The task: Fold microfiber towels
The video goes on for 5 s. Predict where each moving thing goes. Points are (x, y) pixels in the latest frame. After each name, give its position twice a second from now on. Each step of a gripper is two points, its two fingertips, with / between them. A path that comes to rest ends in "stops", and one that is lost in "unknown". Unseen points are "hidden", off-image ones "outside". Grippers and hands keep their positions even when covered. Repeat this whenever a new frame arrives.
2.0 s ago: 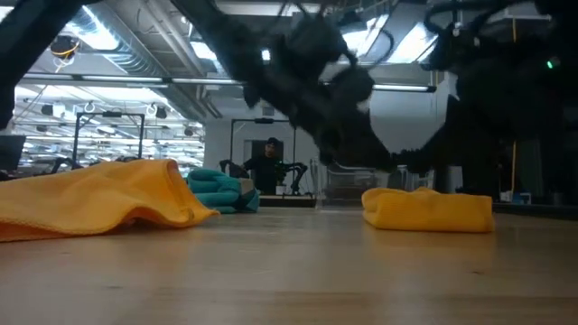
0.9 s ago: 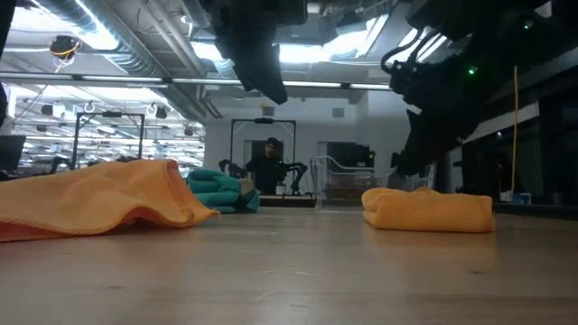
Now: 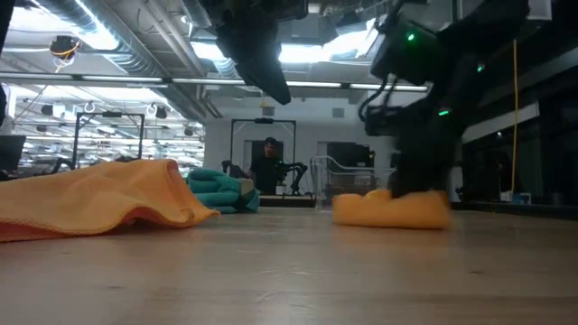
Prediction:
folded orange towel: (391, 210) (380, 207) (380, 207) (380, 207) (380, 207) (380, 207) (376, 207) (375, 207) (380, 201) (384, 185) (377, 133)
robot's right gripper: (389, 227)/(395, 222) (359, 175)/(380, 182) (375, 151)/(373, 153) (408, 179)/(392, 171) (408, 184)/(393, 174) (403, 232)/(386, 207) (397, 240)/(378, 217) (389, 240)/(378, 229) (380, 233)/(379, 232) (380, 183)/(380, 182) (375, 115)/(375, 114)

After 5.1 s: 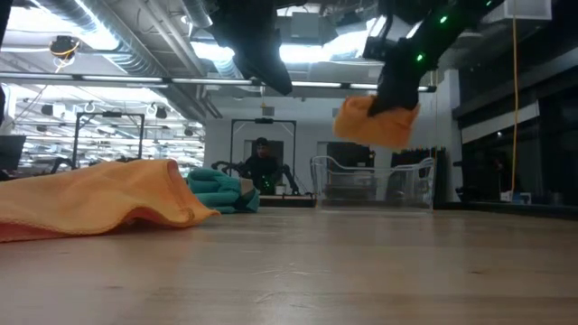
folded orange towel: (376, 123) (371, 156) (368, 177) (368, 181) (368, 184) (369, 187) (370, 193) (372, 200) stops
robot's left gripper: (288, 90)/(287, 86) (288, 90)/(287, 86) (288, 89)/(287, 86) (288, 90)/(287, 86) (288, 90)/(287, 86) (288, 90)/(287, 86) (288, 90)/(287, 86) (287, 89)/(286, 86) (180, 83)/(179, 81) (176, 94)/(175, 94) (163, 116)/(162, 117)
robot's right gripper: (370, 115)/(371, 114) (362, 150)/(362, 149) (363, 175)/(364, 173) (362, 178)/(362, 176) (366, 174)/(366, 171) (363, 178)/(363, 166) (353, 139)/(355, 127) (351, 94)/(356, 100) (314, 91)/(317, 103) (254, 177)/(268, 176) (244, 199)/(258, 195)

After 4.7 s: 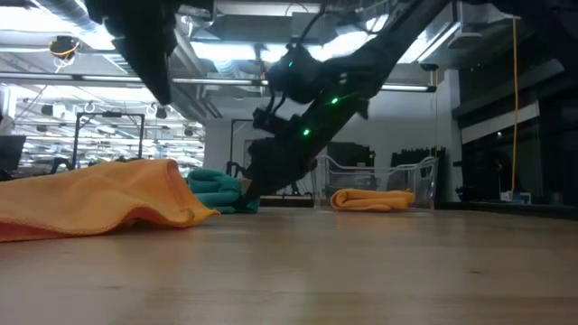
teal towel: (222, 192) (221, 192) (232, 184) (289, 150) (339, 120) (324, 119) (319, 116) (374, 134) (357, 126) (353, 126) (351, 126)
robot's left gripper: (168, 105)/(167, 105) (166, 117)/(165, 117) (190, 110)/(190, 111) (260, 76)/(260, 76) (330, 33)/(333, 29) (333, 72)/(336, 70) (297, 114)/(299, 114) (323, 94)/(325, 92) (348, 54)/(351, 51) (350, 39)/(353, 35) (348, 52)/(353, 47)
robot's right gripper: (248, 200)/(264, 194) (246, 199)/(258, 196) (259, 182)/(260, 182) (311, 86)/(311, 86) outside outside outside outside outside outside outside

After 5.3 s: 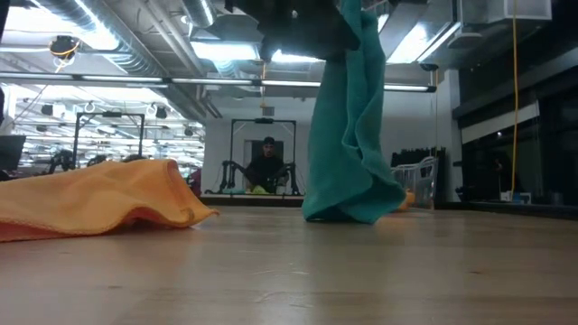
teal towel: (350, 126) (342, 125) (340, 126) (339, 128) (340, 131) (345, 137) (332, 116) (390, 82) (400, 100) (384, 184) (387, 194)
robot's left gripper: (346, 57)/(357, 46) (345, 111)/(359, 104) (310, 148)/(322, 145) (312, 147)/(321, 145) (305, 143)/(305, 143) (271, 81)/(271, 81) outside outside outside (276, 147)/(276, 147) (272, 142)/(272, 142)
robot's right gripper: outside outside outside outside (359, 7)/(359, 7) (426, 57)/(426, 57) (441, 53)/(441, 53) outside outside (451, 141)/(451, 141) (479, 157)/(479, 156)

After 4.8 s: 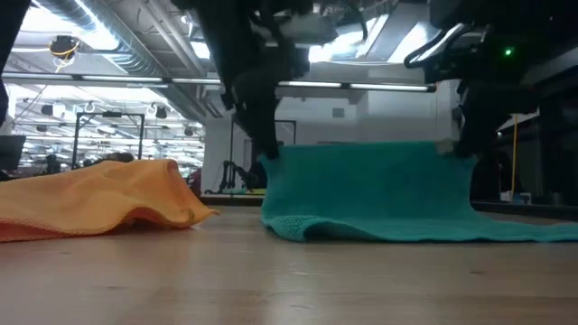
teal towel: (384, 197) (391, 189) (416, 209) (425, 226) (426, 227) (426, 227) (423, 224) (359, 233) (335, 230) (330, 228) (330, 228)
robot's left gripper: (274, 155)/(274, 155) (269, 137)/(269, 137) (283, 199)/(283, 199) (275, 201)/(278, 202) (280, 69)/(283, 59) (251, 61)/(255, 59) (248, 65)/(253, 64) (245, 66)/(249, 66) stops
robot's right gripper: (465, 157)/(465, 157) (519, 162)/(518, 162) outside outside (566, 141)/(545, 151) (402, 172)/(412, 178) (370, 228)/(385, 226) (333, 260)/(332, 248) (329, 236)/(316, 242) (301, 182)/(305, 186) (335, 193)/(348, 197)

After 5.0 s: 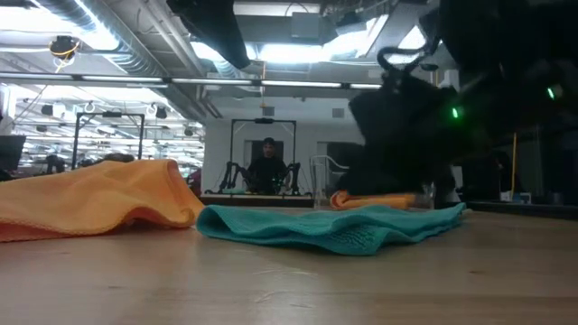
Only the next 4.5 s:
teal towel: (330, 228) (320, 228) (353, 240) (372, 236) (372, 236) (372, 236) (372, 236) (372, 236) (374, 237) (377, 238)
robot's left gripper: (243, 66)/(246, 65) (243, 66)/(247, 64) (243, 66)/(246, 65) (243, 68)/(246, 66) (273, 77)/(268, 61) (317, 42)/outside (307, 144)/(275, 135) (280, 223)/(240, 248) (267, 251)/(229, 285) (251, 269)/(225, 293)
robot's right gripper: (335, 193)/(348, 197) (324, 242)/(337, 239) (284, 242)/(287, 238) (362, 127)/(355, 134) (484, 150)/(450, 156) (528, 137)/(475, 150) (573, 106)/(446, 138) (538, 308)/(436, 265) (538, 317)/(438, 272) (500, 304)/(450, 280)

